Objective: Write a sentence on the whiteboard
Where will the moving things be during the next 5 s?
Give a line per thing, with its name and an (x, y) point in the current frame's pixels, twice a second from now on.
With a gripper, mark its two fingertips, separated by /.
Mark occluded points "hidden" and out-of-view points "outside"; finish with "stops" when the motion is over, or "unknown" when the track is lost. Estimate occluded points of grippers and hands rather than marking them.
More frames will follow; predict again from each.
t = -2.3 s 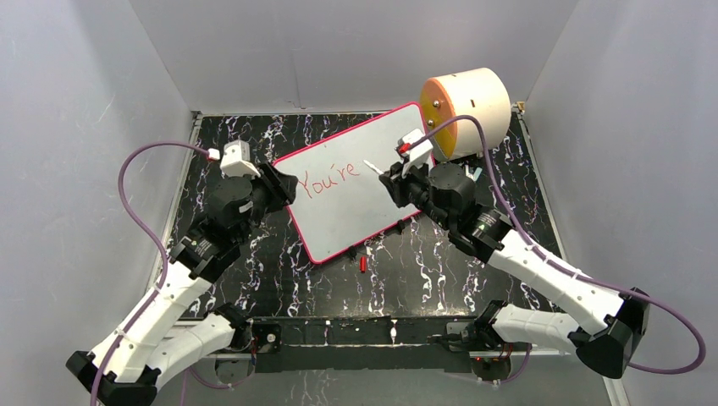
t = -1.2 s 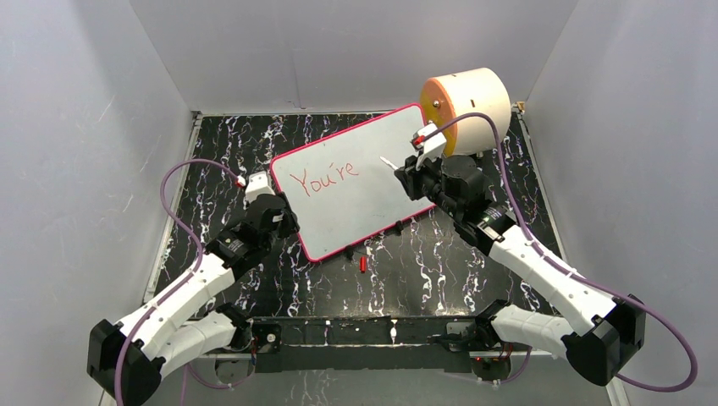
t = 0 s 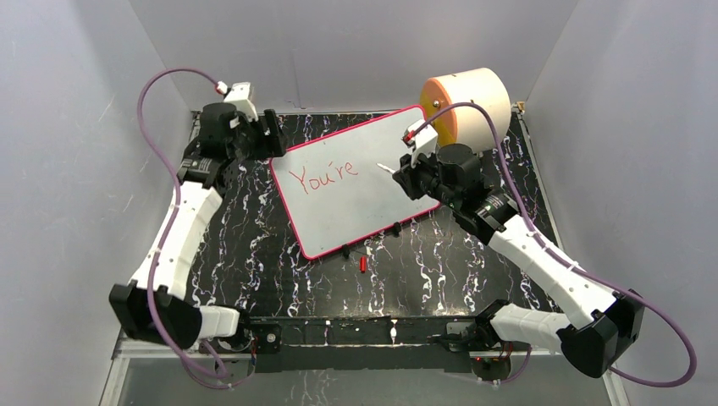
robot's left gripper: (263, 140)/(288, 139) (304, 132)/(322, 136) (321, 144)/(328, 146) (326, 150)/(327, 151) stops
robot's right gripper: (394, 173)/(397, 172) (394, 169)/(396, 167) (395, 161)/(398, 159) (393, 163)/(395, 161) (393, 158)/(396, 156) (392, 160)/(394, 158) (390, 167)/(392, 165) stops

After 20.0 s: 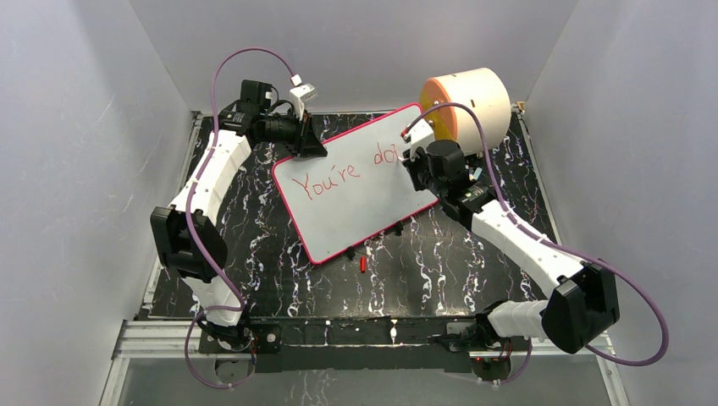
white marker pen: (408, 164) (412, 158) (411, 156) (411, 157) (412, 158) (412, 155) (413, 154) (415, 151) (418, 155) (423, 153) (426, 151)
robot's right gripper: (409, 166)/(412, 165) (412, 159)/(415, 157) (410, 158)/(413, 157) (411, 162)/(414, 161) (411, 162)/(414, 161) (411, 159)/(414, 158) (412, 156)/(415, 155) (415, 155)/(417, 154) (416, 161)/(418, 160) (422, 157)/(425, 156) (426, 155)/(428, 154)

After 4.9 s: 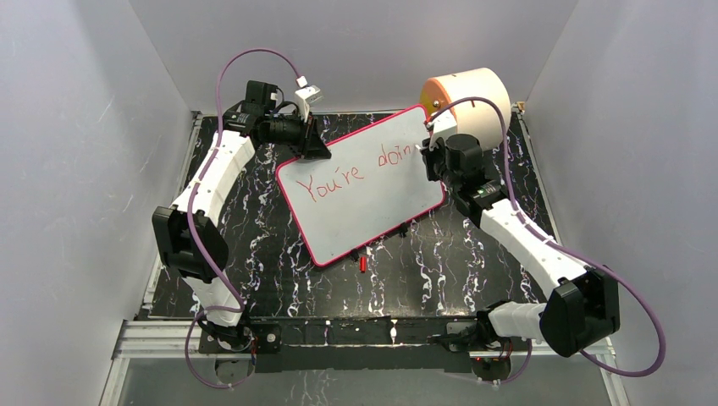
robot's right gripper: (425, 156)/(428, 155) (424, 154)/(427, 153) (421, 151)/(424, 151) (420, 154)/(422, 153) (422, 160)/(424, 159) (425, 160)/(428, 159) (424, 155)/(427, 154) (424, 156)/(427, 155) (426, 166)/(428, 165) (425, 174)/(428, 173) (420, 170)/(422, 169)

